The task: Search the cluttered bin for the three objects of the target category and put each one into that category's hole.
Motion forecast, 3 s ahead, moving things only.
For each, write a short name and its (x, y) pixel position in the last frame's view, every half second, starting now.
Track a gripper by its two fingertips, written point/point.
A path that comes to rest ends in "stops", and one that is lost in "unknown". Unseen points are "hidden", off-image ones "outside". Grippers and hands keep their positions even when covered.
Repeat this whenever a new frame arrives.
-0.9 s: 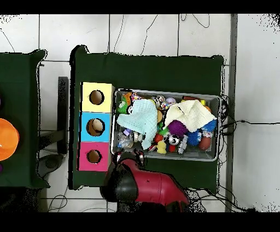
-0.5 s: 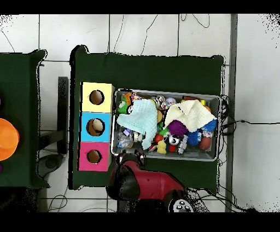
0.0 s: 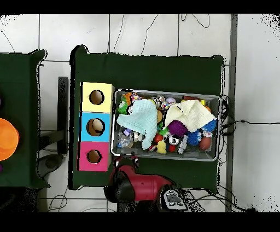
gripper: (125, 154)/(133, 152) (125, 154)/(133, 153) (125, 154)/(133, 152) (125, 153)/(133, 152) (124, 153)/(133, 151) (123, 146)/(131, 145) (122, 148)/(130, 147)

